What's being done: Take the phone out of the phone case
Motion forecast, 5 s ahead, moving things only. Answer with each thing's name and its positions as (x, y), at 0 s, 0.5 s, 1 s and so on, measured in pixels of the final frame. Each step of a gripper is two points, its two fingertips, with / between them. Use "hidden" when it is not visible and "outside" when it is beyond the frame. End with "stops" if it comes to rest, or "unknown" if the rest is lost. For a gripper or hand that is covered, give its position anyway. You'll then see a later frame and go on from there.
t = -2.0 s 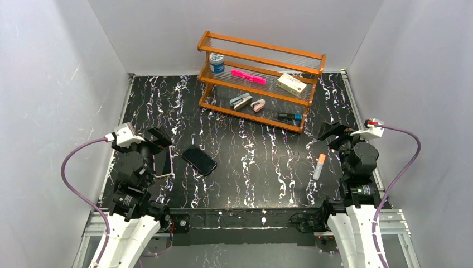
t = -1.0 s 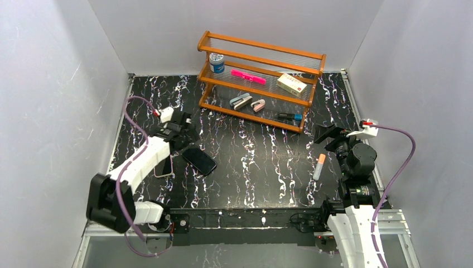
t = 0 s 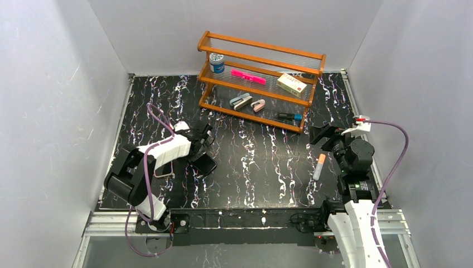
black smartphone: (200, 161) (205, 161) (211, 161) (218, 164) (223, 160) (232, 148) (242, 136) (240, 135) (239, 135) (236, 138) (234, 139)
black phone case: (200, 161) (205, 161) (211, 161) (218, 164) (223, 160) (232, 148) (242, 136) (240, 135) (239, 135) (236, 138) (234, 139)
robot's left gripper: (185, 162)/(202, 151) (188, 161)/(201, 153) (202, 158)/(214, 149) (210, 159)/(222, 150) (212, 152)/(223, 143) (209, 141)/(225, 134) (221, 132)/(234, 129) (235, 129)/(240, 126) (238, 125)/(239, 125) stops
robot's right gripper: (309, 126)/(327, 130) (292, 134)/(306, 135) (242, 161)/(254, 157) (225, 157)/(237, 156) (221, 159)/(223, 159) (233, 152)/(234, 153) (243, 144)/(243, 144) (241, 144)/(241, 144) (240, 144)/(240, 145) (248, 153)/(248, 148) (246, 159)/(245, 151)

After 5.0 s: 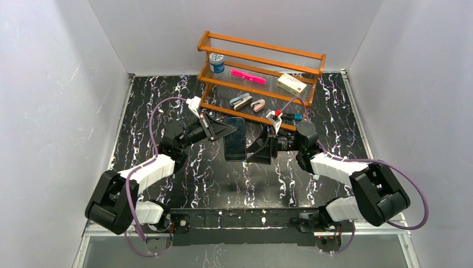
black smartphone: (234, 139) (235, 135) (236, 135) (235, 135) (232, 131) (228, 129) (226, 133) (221, 127) (220, 124) (218, 121) (216, 118)
black phone case: (234, 139) (235, 135) (236, 135) (235, 135) (232, 131) (228, 129) (226, 133) (221, 127) (220, 124) (218, 121) (216, 118)
robot's left gripper: (236, 128)/(236, 127) (236, 124)/(237, 124) (237, 123)/(238, 123) (238, 124)/(239, 124) (236, 120)/(237, 120) (228, 115)/(228, 115) (224, 117)/(224, 117) (213, 112)/(214, 111) (212, 112)/(212, 111) stops
robot's right gripper: (246, 159)/(245, 151) (244, 158)/(242, 153) (243, 157)/(242, 156) (240, 159)/(239, 157) (236, 153)/(236, 151) (239, 143)/(239, 142) (244, 134)/(246, 130) (229, 148)/(234, 142) (221, 143)/(225, 138) (220, 138)/(222, 136) (220, 140)/(220, 138)

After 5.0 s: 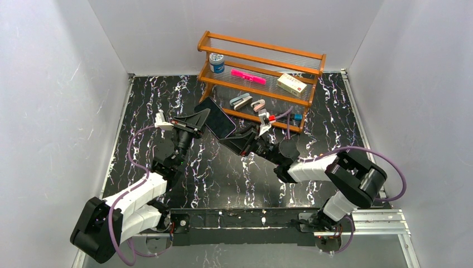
black smartphone: (216, 118) (217, 121) (219, 123) stops
black phone case: (216, 118) (217, 121) (219, 123) stops
robot's left gripper: (210, 110)/(209, 109) (212, 113)/(212, 111) (217, 114)/(217, 113) stops
robot's right gripper: (220, 139)/(220, 138) (219, 144)/(219, 142) (228, 140)/(231, 136) (234, 146)/(238, 140) (237, 141)/(240, 137) (237, 141)/(239, 138) (238, 140)/(240, 137) (238, 139)/(239, 137) (237, 140)/(237, 139) (234, 138)/(236, 137) (239, 138)/(243, 134)

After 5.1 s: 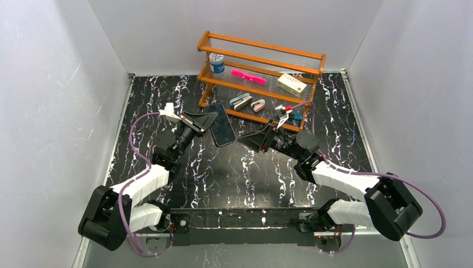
black smartphone: (220, 124) (219, 124) (220, 123) (224, 124) (228, 127) (239, 119) (238, 121) (238, 121) (239, 120) stops
black phone case: (220, 124) (219, 124) (220, 123) (224, 124) (228, 127) (239, 119) (238, 121) (238, 121) (239, 120) stops
robot's left gripper: (216, 113)/(216, 112) (216, 112)/(216, 111) (217, 111)/(217, 111) (225, 113)/(225, 113) (225, 119)/(225, 119) (222, 126)/(224, 126) (228, 131)/(230, 131) (230, 131)/(231, 131) (229, 131)/(231, 132) (230, 132)/(231, 132) (234, 127)/(235, 127)
robot's right gripper: (238, 138)/(240, 136) (233, 140)/(235, 139) (231, 139)/(232, 138) (229, 136)/(229, 135) (230, 136)/(230, 136) (241, 129)/(241, 129) stops

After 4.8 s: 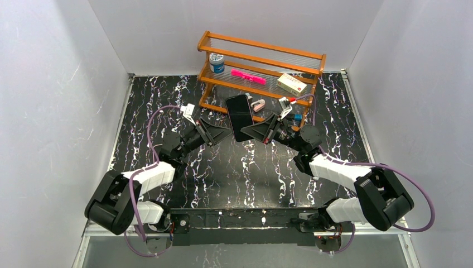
black smartphone: (241, 118) (239, 118) (237, 126) (243, 135) (258, 140) (257, 147) (252, 146) stops
black phone case: (241, 118) (239, 118) (236, 116) (230, 114) (231, 140) (233, 151) stops
robot's left gripper: (233, 129)/(234, 129) (236, 126)/(236, 126) (232, 123)/(233, 123) (226, 121)/(226, 120) (224, 147)/(225, 146) (228, 155)/(229, 154) (228, 153)/(231, 151) (214, 152)/(229, 144) (188, 146)/(206, 137) (164, 148)/(184, 138) (155, 152)/(174, 141)
robot's right gripper: (241, 129)/(241, 129) (240, 129)/(240, 129) (238, 135)/(239, 135) (245, 144)/(245, 144) (259, 147)/(259, 147) (256, 154)/(257, 154) (252, 152)/(253, 153) (247, 150)/(253, 153) (242, 151)/(253, 153) (244, 152)/(260, 152) (254, 155)/(270, 153)

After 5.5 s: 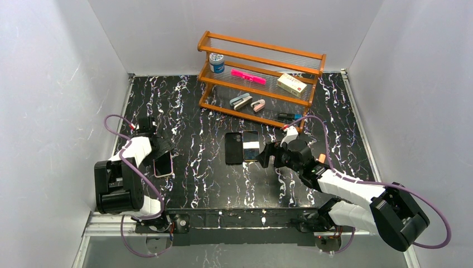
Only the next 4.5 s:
phone with pink case: (163, 161) (169, 160) (175, 159) (183, 159) (197, 161) (205, 155) (210, 153) (223, 150) (231, 151) (234, 153)
robot's left gripper: (153, 162)/(171, 150) (164, 159)/(181, 148) (168, 160)/(187, 154) (177, 159)/(192, 153) (192, 163)/(204, 155) (200, 156)/(210, 147) (206, 155)/(216, 147) (204, 148)/(218, 140) (206, 133)/(222, 138) (216, 136)/(229, 151)
robot's right gripper: (257, 156)/(272, 153) (256, 155)/(271, 152) (255, 155)/(271, 153) (251, 156)/(266, 153) (233, 164)/(246, 160) (212, 164)/(224, 159) (214, 162)/(216, 162) (225, 160)/(226, 159) (237, 158)/(238, 157) (241, 161)/(242, 160)

